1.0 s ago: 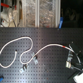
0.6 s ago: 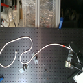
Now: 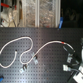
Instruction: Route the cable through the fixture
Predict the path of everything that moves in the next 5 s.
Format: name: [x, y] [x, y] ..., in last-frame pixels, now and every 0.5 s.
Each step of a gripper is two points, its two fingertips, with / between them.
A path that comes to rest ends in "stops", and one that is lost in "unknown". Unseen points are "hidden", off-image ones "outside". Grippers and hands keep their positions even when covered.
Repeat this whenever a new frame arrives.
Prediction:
white cable with red band: [30, 50] [30, 49] [30, 49] [29, 48] [29, 48] [29, 48] [29, 48] [28, 47] [28, 47] stops
robot's right gripper: [75, 61]/[75, 60] [74, 59]/[74, 58] [72, 56]/[72, 55] [70, 56]/[70, 55] [68, 55]/[69, 54] [66, 54]/[66, 54] [65, 54]/[65, 53] [64, 53]/[64, 52] [63, 53]/[63, 52] [62, 50]/[62, 50] [61, 51]/[61, 50]

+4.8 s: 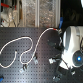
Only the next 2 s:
robot's right gripper: [61, 50]/[61, 49] [60, 52]/[61, 52] [60, 55]/[60, 54] stops

